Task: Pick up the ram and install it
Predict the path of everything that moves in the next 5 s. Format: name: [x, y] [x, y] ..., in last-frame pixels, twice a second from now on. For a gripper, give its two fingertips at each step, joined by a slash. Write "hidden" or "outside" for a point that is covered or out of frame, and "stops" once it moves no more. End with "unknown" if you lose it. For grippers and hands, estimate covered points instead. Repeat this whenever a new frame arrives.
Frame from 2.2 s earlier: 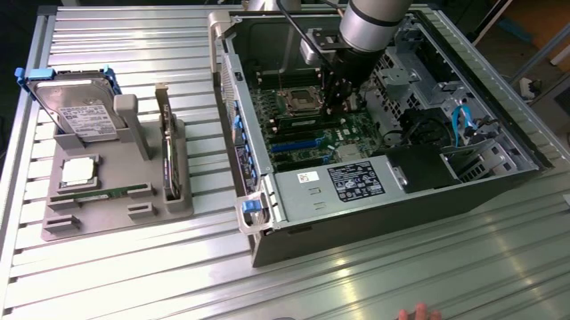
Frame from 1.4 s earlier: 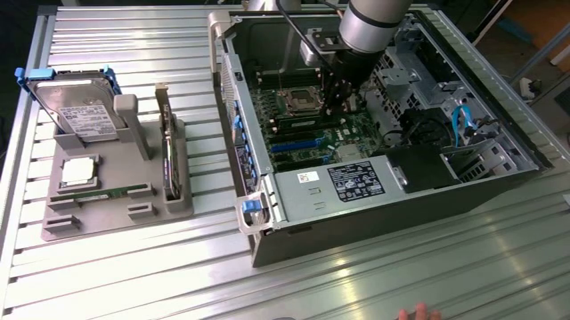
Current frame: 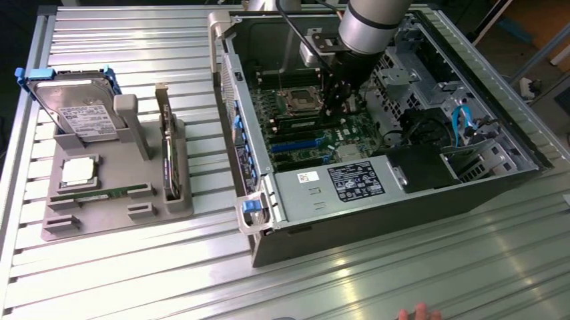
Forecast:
gripper: [326, 113]/[327, 114] [326, 111]/[328, 116] [325, 110]/[328, 117] [327, 108]/[329, 114] [330, 100]/[332, 107] [333, 92]/[336, 99] [337, 84]/[340, 91] [341, 73]/[345, 80] [344, 67]/[347, 75] [344, 66]/[348, 74] [347, 61]/[350, 68]

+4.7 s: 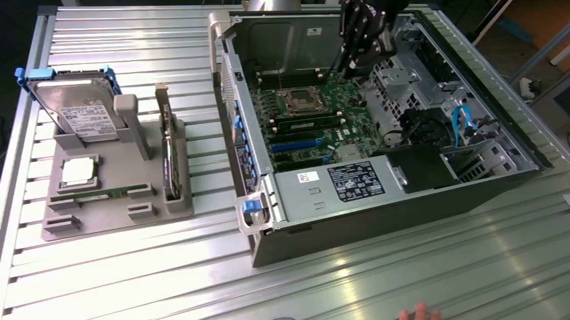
gripper: [345, 64]/[349, 72] [347, 60]/[351, 68] [347, 60]/[351, 68] [347, 60]/[351, 68] [347, 60]/[351, 68] [349, 64]/[349, 64] [349, 64]/[349, 64] [349, 64]/[349, 64] [349, 64]/[349, 64] [352, 63]/[353, 64] [357, 63]/[357, 64]

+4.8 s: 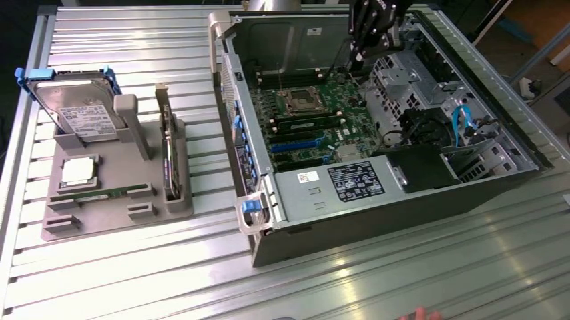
gripper: [355, 63]/[355, 64] [360, 63]/[360, 63] [366, 63]/[366, 63] [366, 63]/[366, 63] [364, 67]/[364, 68] [361, 73]/[362, 73] [359, 77]/[359, 78] [357, 81]/[358, 81] [355, 87]/[355, 87] [353, 91]/[353, 91] [351, 95]/[351, 95]

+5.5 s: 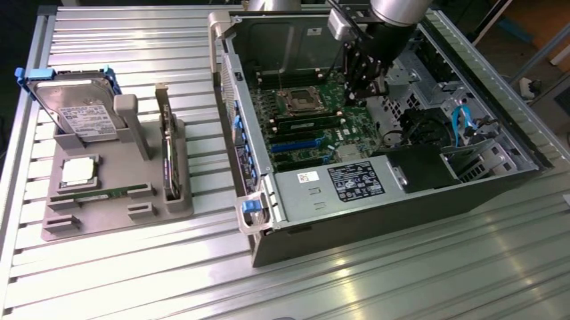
gripper: [349, 99]/[349, 99] [347, 103]/[347, 103] [345, 106]/[345, 107] [344, 109]/[344, 109] [345, 109]/[345, 109] [345, 109]/[345, 109] [344, 110]/[344, 110] stops

